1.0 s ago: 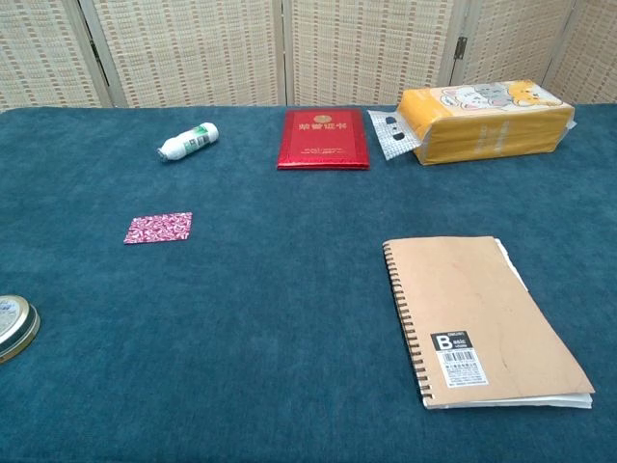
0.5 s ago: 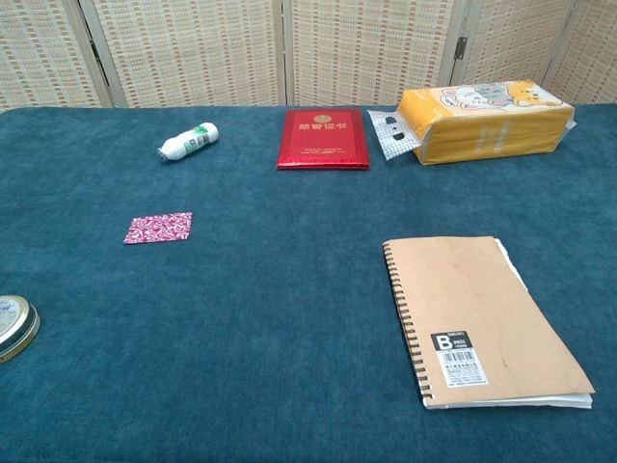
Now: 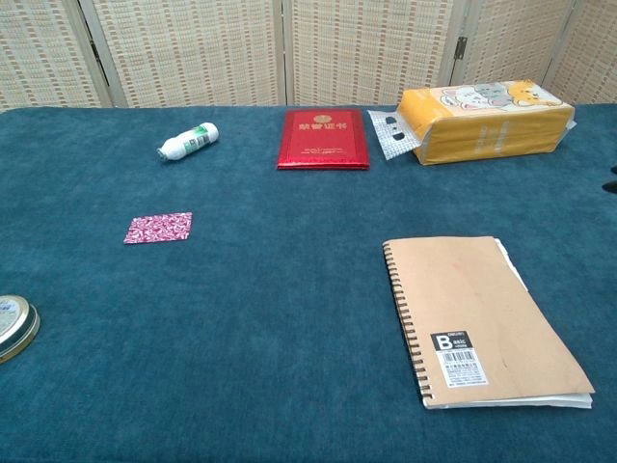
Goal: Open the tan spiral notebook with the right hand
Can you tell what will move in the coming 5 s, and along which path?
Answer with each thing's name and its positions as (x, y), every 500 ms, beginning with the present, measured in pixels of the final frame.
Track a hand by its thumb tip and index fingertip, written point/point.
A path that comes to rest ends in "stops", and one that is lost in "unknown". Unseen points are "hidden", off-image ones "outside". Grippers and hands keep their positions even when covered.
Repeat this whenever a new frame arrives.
tan spiral notebook: (475, 325) (475, 325) (475, 325) (475, 325) (475, 325) (468, 322) (466, 314) (442, 299) (358, 288) (335, 299) (334, 302)
black and silver robot hand: (615, 311)/(603, 187) (615, 347)/(557, 230) (594, 364)/(529, 251) (582, 367)/(521, 257) (573, 365)/(509, 257) (562, 361)/(499, 250) (532, 340)/(467, 223) (453, 292)/(389, 178) (333, 251)/(275, 142) (312, 227)/(259, 120) (503, 207)/(455, 97)

